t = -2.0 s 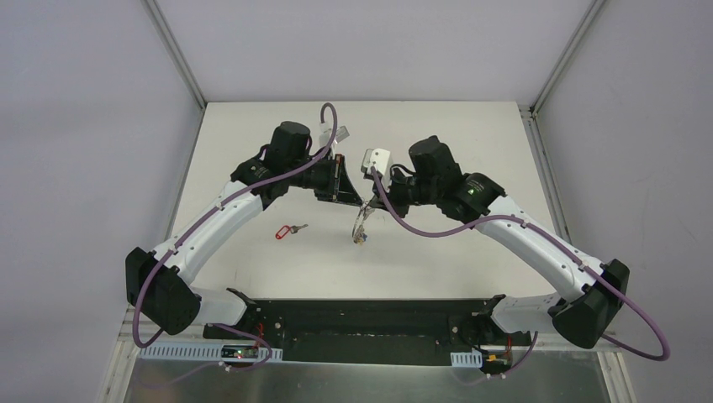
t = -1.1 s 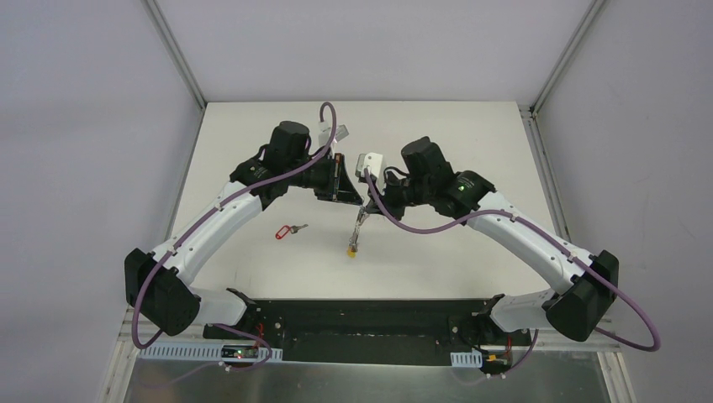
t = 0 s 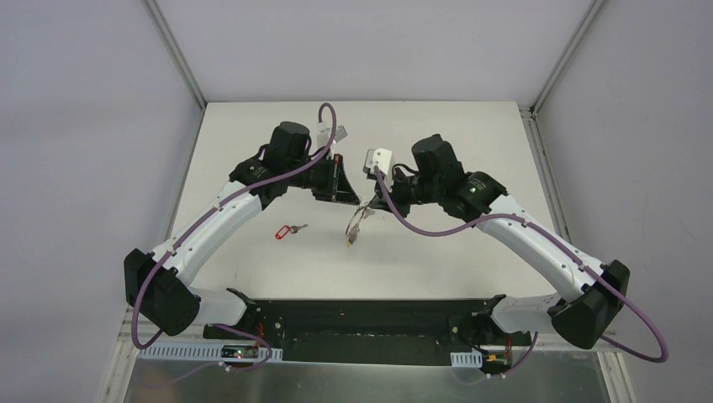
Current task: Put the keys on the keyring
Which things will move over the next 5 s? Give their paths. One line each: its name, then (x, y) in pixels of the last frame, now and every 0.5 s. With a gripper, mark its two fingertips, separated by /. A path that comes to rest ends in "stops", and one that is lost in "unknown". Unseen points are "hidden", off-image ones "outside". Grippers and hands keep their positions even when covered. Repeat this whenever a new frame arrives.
large metal keyring with tagged keys: (353, 226) (342, 226) (331, 225) (335, 226) (339, 226) (347, 225) (349, 233) (351, 227) (354, 228) (358, 234) (357, 243)
key with black tag: (371, 210) (382, 220) (390, 230) (389, 236) stops
robot's left gripper: (360, 199)/(361, 199) (355, 198)/(356, 198) (336, 202)/(337, 203) (339, 211)/(339, 212) (342, 208)/(342, 209) (350, 201)/(351, 202) (355, 205)/(355, 206) (354, 205)/(355, 206) (354, 208)/(355, 209) (359, 212)/(360, 216) (362, 213)/(363, 220)
robot's right gripper: (370, 205)/(370, 205) (377, 201)/(377, 201) (394, 225)/(394, 225) (398, 242)/(399, 242) (387, 213)/(393, 202) (363, 198)/(366, 189) (354, 205)/(356, 199) (353, 207)/(353, 206) (353, 209)/(353, 209) (357, 216)/(357, 216) (361, 220)/(361, 220)

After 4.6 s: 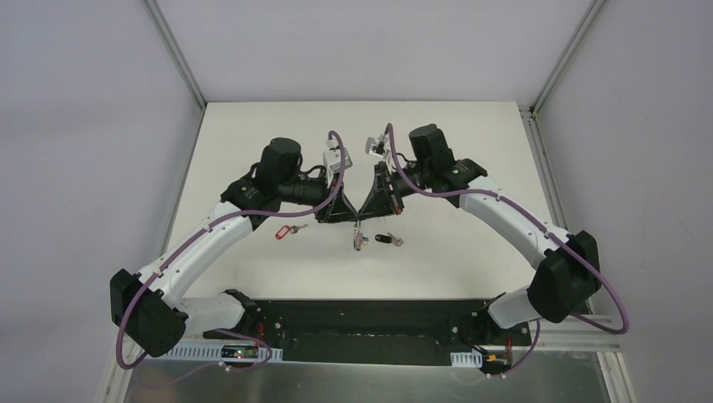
large metal keyring with tagged keys: (359, 235) (357, 245) (358, 239) (360, 241) (363, 239) (361, 239) (359, 239) (356, 240) (353, 241) (349, 245) (345, 265)
robot's left gripper: (359, 212)/(360, 216) (362, 214)/(362, 221) (360, 219)/(360, 228) (366, 209)/(366, 218) (363, 216)/(364, 223) (364, 216)/(365, 220) (365, 216)/(365, 219) (366, 216)/(366, 217) (360, 217)/(360, 218) (356, 219)/(356, 220) (354, 237)/(354, 238)
robot's right gripper: (358, 216)/(358, 216) (361, 220)/(361, 220) (363, 216)/(363, 216) (362, 216)/(362, 216) (363, 215)/(363, 215) (364, 215)/(364, 215) (364, 215)/(364, 215) (364, 215)/(364, 215) (364, 213)/(364, 210) (375, 211)/(378, 201) (388, 221)/(401, 198)

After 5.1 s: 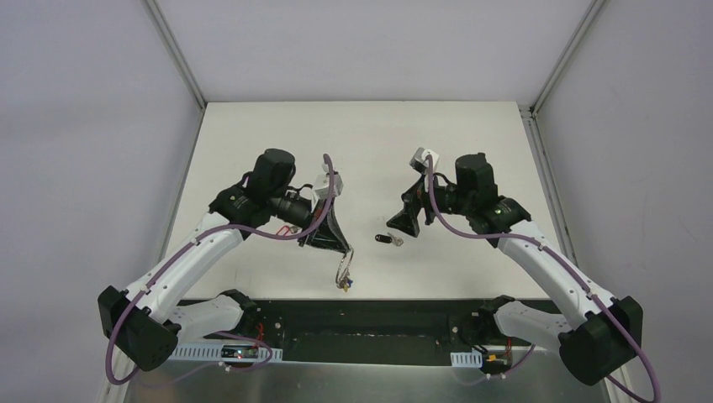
large metal keyring with tagged keys: (344, 271) (335, 282) (328, 286) (332, 270) (335, 259) stops
robot's left gripper: (351, 246)/(350, 247) (335, 271)/(334, 272) (335, 266)/(334, 267) (340, 232)/(341, 233) (337, 234)/(337, 235) stops
robot's right gripper: (387, 222)/(401, 198) (387, 227)/(400, 203) (389, 229)/(402, 204) (385, 249)/(399, 227) (389, 245)/(400, 229) (394, 248)/(399, 236) (397, 242)/(397, 242) (396, 235)/(396, 235) (393, 242)/(399, 231) (390, 248)/(395, 237) (392, 241)/(393, 240)

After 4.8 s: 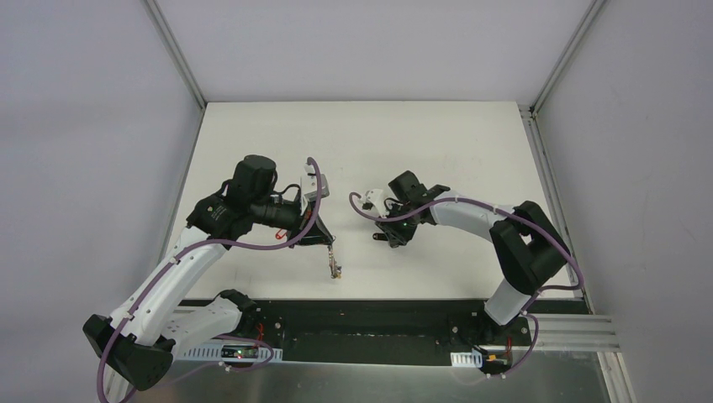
key with black tag: (387, 238) (387, 240) (386, 242) (384, 246) (382, 249) stops
robot's right gripper: (391, 243)/(393, 239) (393, 238)/(393, 238) (396, 232)/(396, 232) (393, 238)/(393, 238) (391, 242)/(391, 242) (389, 247)/(390, 246) (388, 249)/(389, 247) (386, 252)/(387, 250) stops

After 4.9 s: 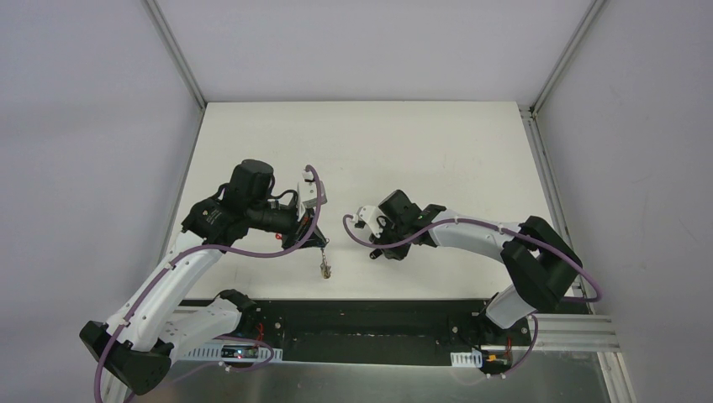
large metal keyring with tagged keys: (324, 262) (325, 262) (325, 261) (325, 260) (324, 262) (324, 263) (324, 262) (324, 263) (324, 263) (327, 252) (342, 235)
key with black tag: (380, 253) (380, 253) (380, 253) (380, 253) (380, 253) (380, 253) (380, 253) (380, 253) (379, 253) (384, 234) (380, 218)
robot's left gripper: (328, 240)/(328, 241) (328, 240)/(328, 241) (328, 240)/(328, 241) (328, 240)/(328, 241) (327, 242)/(327, 243) (327, 242)/(327, 243) (327, 242)/(327, 243) (327, 242)/(327, 243) (327, 242)/(327, 243) (329, 233)/(329, 234) (346, 202)/(347, 203)
robot's right gripper: (387, 256)/(388, 254) (387, 256)/(388, 254) (387, 256)/(388, 253) (386, 255)/(387, 252) (386, 254)/(387, 252) (385, 254)/(386, 252) (386, 255)/(387, 253) (386, 255)/(387, 253) (386, 254)/(386, 254) (387, 236)/(387, 236) (377, 209)/(377, 209)

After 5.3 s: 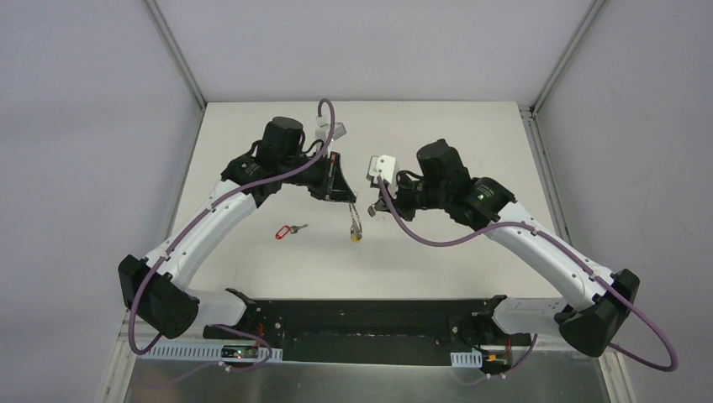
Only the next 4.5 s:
large metal keyring with tagged keys: (355, 223) (365, 225) (367, 230) (369, 230) (367, 231) (368, 232) (369, 234) (371, 234) (372, 232) (376, 229)
robot's left gripper: (357, 197)/(358, 197) (368, 200)/(369, 200) (372, 207)/(373, 207) (372, 207)/(373, 207) (372, 207)/(373, 207) (372, 208)/(373, 208) (372, 212)/(373, 212) (370, 209)/(370, 210) (377, 202)/(377, 202) (378, 202)/(378, 202)

